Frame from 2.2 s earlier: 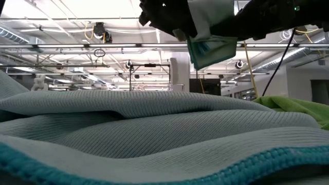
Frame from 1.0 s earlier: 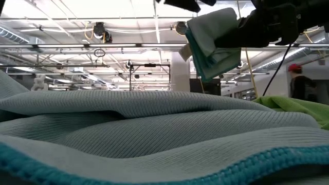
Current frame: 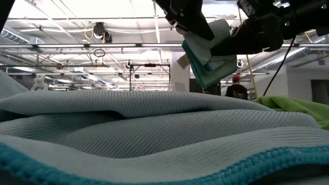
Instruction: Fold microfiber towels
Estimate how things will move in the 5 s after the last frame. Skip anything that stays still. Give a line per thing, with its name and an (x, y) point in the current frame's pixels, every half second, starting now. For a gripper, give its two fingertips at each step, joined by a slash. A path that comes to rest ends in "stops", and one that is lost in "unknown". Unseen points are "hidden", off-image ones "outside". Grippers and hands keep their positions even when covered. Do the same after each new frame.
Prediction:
folded light blue towel: (210, 53) (203, 59) (186, 69) (169, 80) hidden hidden hidden hidden hidden hidden hidden
robot's left gripper: (208, 40)/(211, 40) (201, 45)/(201, 45) (175, 50)/(176, 51) (165, 70)/(165, 72) (162, 81)/(162, 83) (160, 93)/(159, 95) (160, 96)/(159, 101) (162, 99)/(163, 103) (167, 95)/(168, 96) (162, 95)/(162, 95) (163, 105)/(164, 105)
robot's right gripper: (209, 57)/(209, 57) (212, 57)/(212, 57) (235, 56)/(232, 57) (240, 67)/(237, 66) (240, 64)/(237, 64) stops

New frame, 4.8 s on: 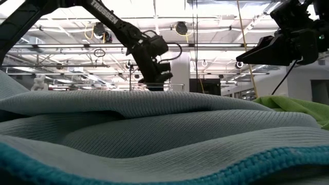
robot's left gripper: (163, 101)/(163, 101) (164, 104)/(164, 104) (156, 83)/(156, 83) (160, 53)/(160, 53) (172, 28)/(172, 28) outside outside outside outside outside outside
robot's right gripper: (240, 64)/(236, 63) (240, 65)/(237, 64) (242, 70)/(238, 68) (249, 70)/(242, 74) (268, 62)/(255, 73) (275, 57)/(258, 70) (283, 113)/(254, 108) outside/(320, 107) outside/(321, 128) outside outside

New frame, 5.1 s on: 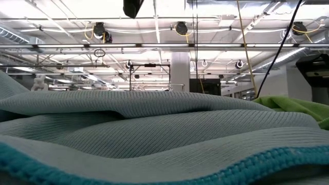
green microfiber towel: (302, 111) (307, 110) (310, 112) (310, 113) (303, 109) (284, 101) (266, 93) (220, 79) (179, 68) (171, 67) (162, 67)
robot's left gripper: outside outside outside (192, 46)/(195, 44) (210, 40)/(212, 38) (265, 58)/(273, 55) (260, 81)/(280, 76) (185, 78)/(185, 78) (157, 34)/(157, 34) (153, 37)/(153, 37) (148, 39)/(149, 39)
robot's right gripper: outside outside outside outside outside/(323, 105) (303, 84)/(302, 84) (257, 63)/(257, 63) (268, 76)/(262, 78) (269, 99)/(260, 101) (271, 89)/(262, 93) (275, 100)/(265, 103)

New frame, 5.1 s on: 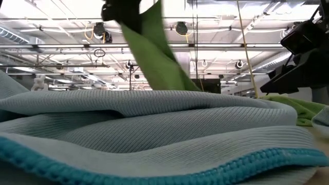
green microfiber towel: (160, 67) (153, 67) (159, 64) (166, 63) (167, 63) (166, 63) (160, 63) (160, 63) (162, 60) (167, 54) (169, 55)
robot's left gripper: (138, 45)/(138, 44) (124, 52)/(124, 51) (149, 44)/(150, 43) (159, 39)/(159, 38) (159, 39)/(159, 38) (160, 32)/(160, 32) (159, 26)/(159, 26) (159, 30)/(160, 30) (164, 28)/(164, 27) outside outside

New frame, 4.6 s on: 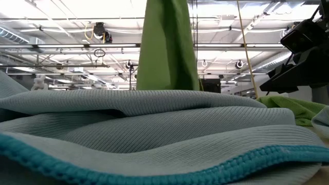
green microfiber towel: (168, 52) (169, 55) (171, 58) (175, 58) (184, 58) (191, 57) (194, 55) (196, 58) (204, 61) (214, 65) (219, 72)
robot's left gripper: outside (171, 7)/(171, 7) (180, 15)/(180, 15) (187, 14)/(188, 13) (199, 5)/(199, 4) (203, 1)/(203, 0) outside (174, 24)/(174, 23) (172, 24)/(177, 15) (168, 39)/(177, 33) (169, 26)/outside
robot's right gripper: (275, 99)/(265, 102) (275, 99)/(265, 102) (270, 86)/(260, 91) (236, 43)/(230, 50) (215, 61)/(213, 65) (208, 94)/(210, 96) (209, 96)/(209, 96) (220, 45)/(220, 45) (248, 31)/(248, 32) (265, 53)/(264, 54) (273, 74)/(272, 75)

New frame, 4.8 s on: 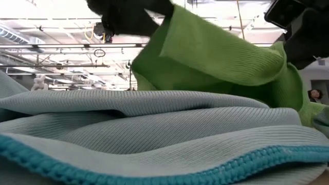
green microfiber towel: (216, 69) (224, 77) (231, 85) (234, 91) (234, 94) (221, 90) (208, 86) (195, 82) (194, 88) (188, 86) (186, 88)
robot's left gripper: (170, 33)/(182, 14) (175, 19)/outside (224, 3)/outside (225, 79)/(234, 104) (227, 96)/(239, 123) (233, 107)/(240, 119) (229, 49)/(230, 49) (162, 29)/(162, 29) (155, 43)/(155, 43) stops
robot's right gripper: (270, 68)/(269, 69) (271, 72)/(270, 73) (258, 69)/(257, 70) (240, 73)/(239, 74) (237, 74)/(237, 75) (237, 74)/(236, 75) (240, 79)/(239, 80) (244, 81)/(240, 88) (262, 66)/(254, 78) (276, 122)/(274, 136) (275, 133)/(277, 137)

